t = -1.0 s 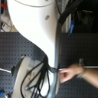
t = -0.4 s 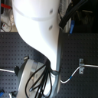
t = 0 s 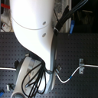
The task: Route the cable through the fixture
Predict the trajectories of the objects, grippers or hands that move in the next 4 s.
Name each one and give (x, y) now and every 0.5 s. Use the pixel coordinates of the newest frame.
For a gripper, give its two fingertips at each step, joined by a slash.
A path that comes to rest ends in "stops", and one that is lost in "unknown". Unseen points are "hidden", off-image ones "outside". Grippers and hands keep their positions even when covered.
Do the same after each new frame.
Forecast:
white cable: (51, 71) (51, 70) (50, 69) (50, 69) (50, 68) (50, 68) (50, 68) (49, 67) (49, 67)
robot gripper: (38, 70)/(38, 73) (38, 68)/(37, 71) (38, 67)/(36, 70) (38, 65)/(36, 67) (38, 63)/(36, 66) (38, 61)/(36, 64) (37, 60)/(36, 63) (36, 58)/(34, 61) (34, 56)/(32, 58)

